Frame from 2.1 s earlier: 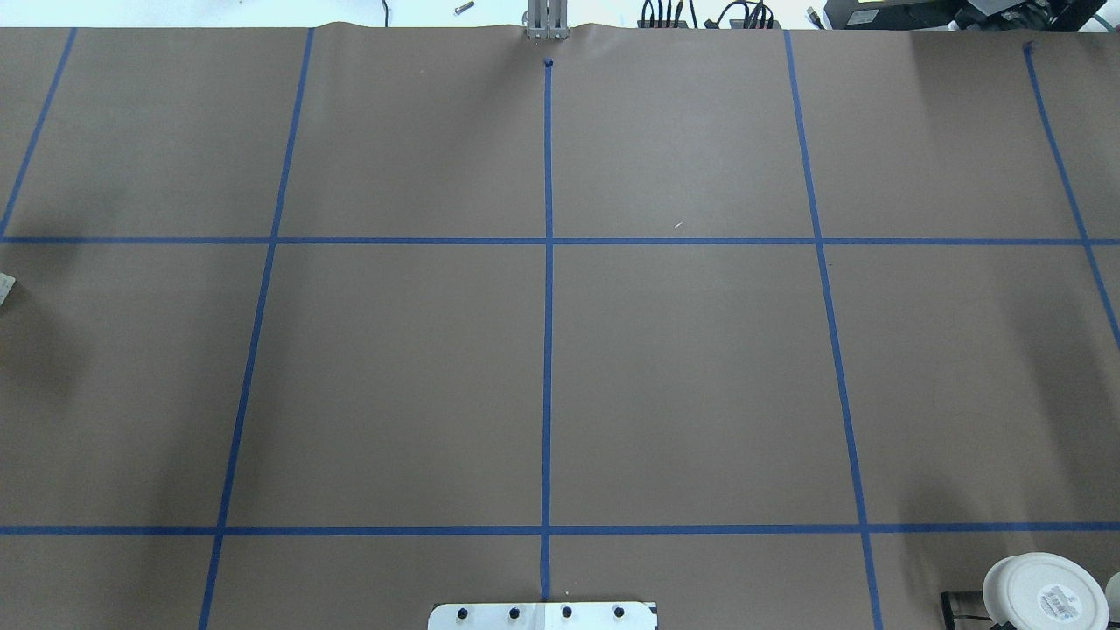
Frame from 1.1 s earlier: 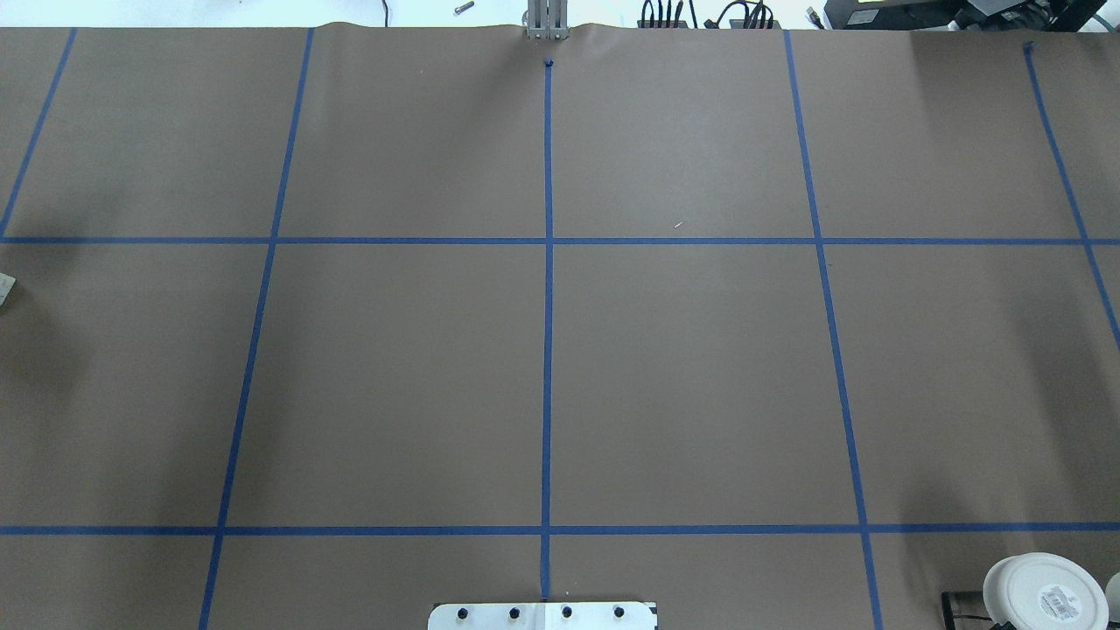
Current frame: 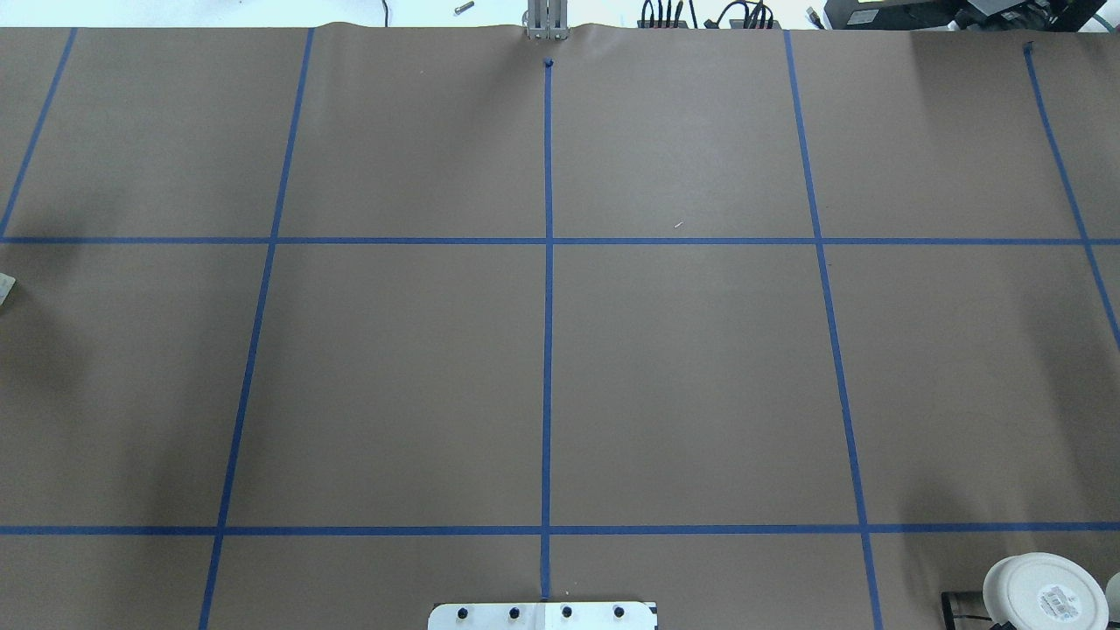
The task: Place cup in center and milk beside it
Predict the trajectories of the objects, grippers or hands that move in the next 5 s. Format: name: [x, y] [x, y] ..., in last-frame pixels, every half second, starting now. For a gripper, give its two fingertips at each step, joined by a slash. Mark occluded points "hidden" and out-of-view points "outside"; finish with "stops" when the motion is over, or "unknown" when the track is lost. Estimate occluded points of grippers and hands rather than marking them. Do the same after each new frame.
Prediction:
white mug: hidden hidden hidden hidden hidden [969, 178] [787, 227] [655, 280] [551, 333] [544, 340] [537, 348]
right gripper: outside outside outside outside outside [961, 178]/[955, 166] [771, 217]/[767, 195] [641, 267]/[639, 248] [537, 315]/[537, 297] [526, 322]/[526, 300] [515, 329]/[515, 303]

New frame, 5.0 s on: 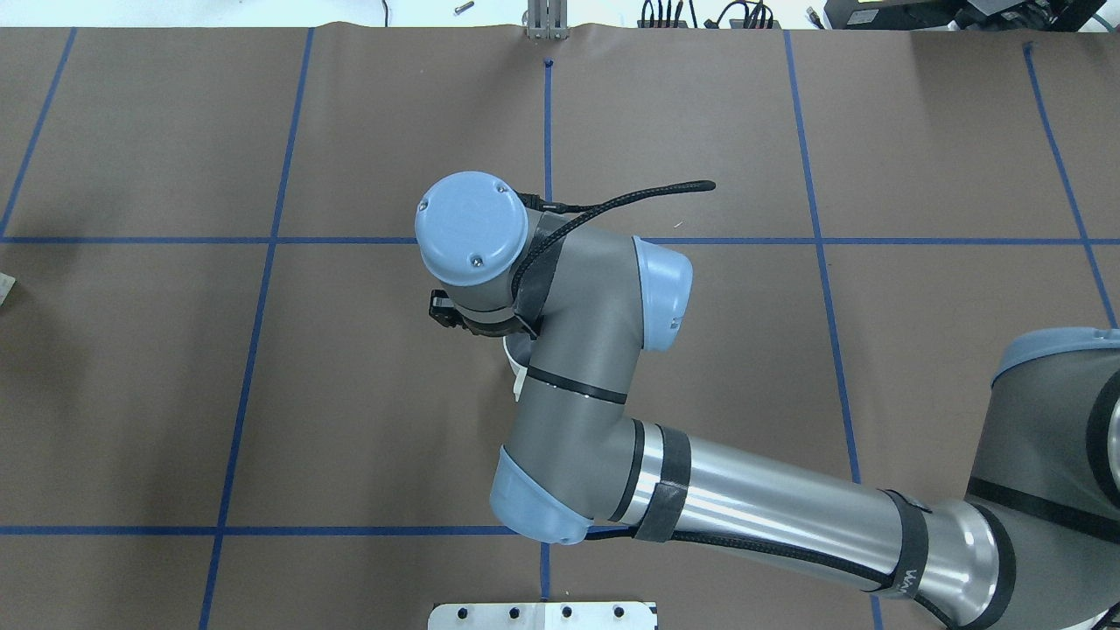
blue and white milk carton: [3, 287] [3, 287] [3, 287] [3, 287] [3, 287] [3, 287] [3, 287] [4, 285] [6, 273] [15, 260] [86, 258]
right gripper: [515, 329]/[515, 303] [714, 274]/[712, 253] [913, 220]/[909, 202] [1083, 173]/[1078, 159] outside outside outside outside outside outside outside

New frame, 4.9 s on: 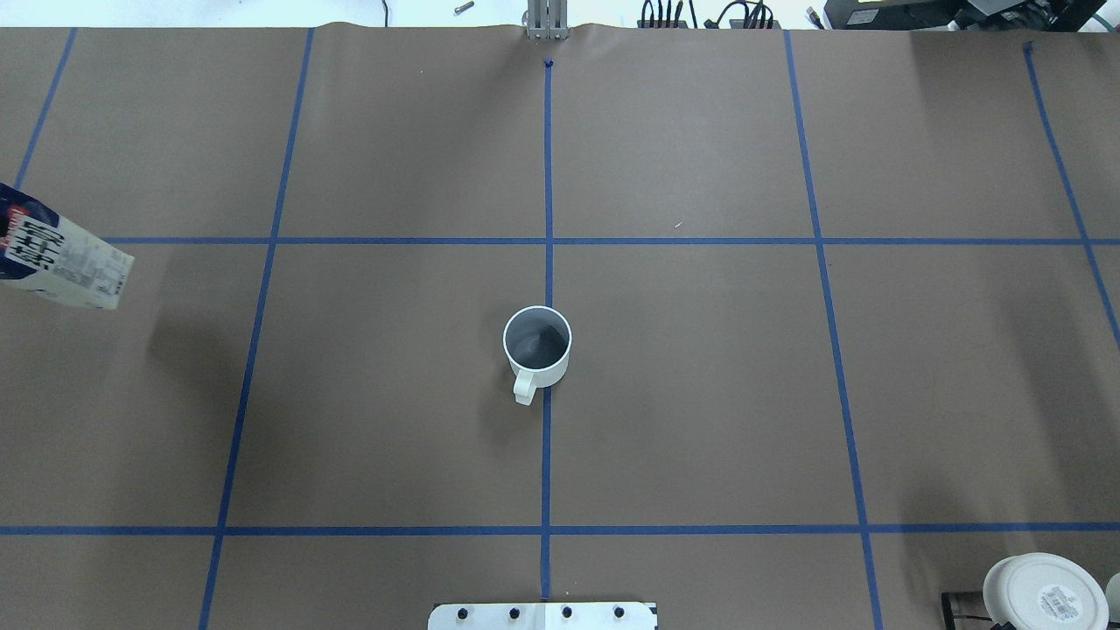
blue and white milk carton: [45, 250] [192, 277] [361, 306] [442, 324] [462, 327] stops
left gripper: outside [178, 260]/[173, 243] [367, 282]/[366, 264] [467, 298]/[465, 281] [491, 301]/[488, 282] [478, 287]/[475, 265] [353, 234]/[361, 208] [87, 196]/[93, 175] outside outside outside

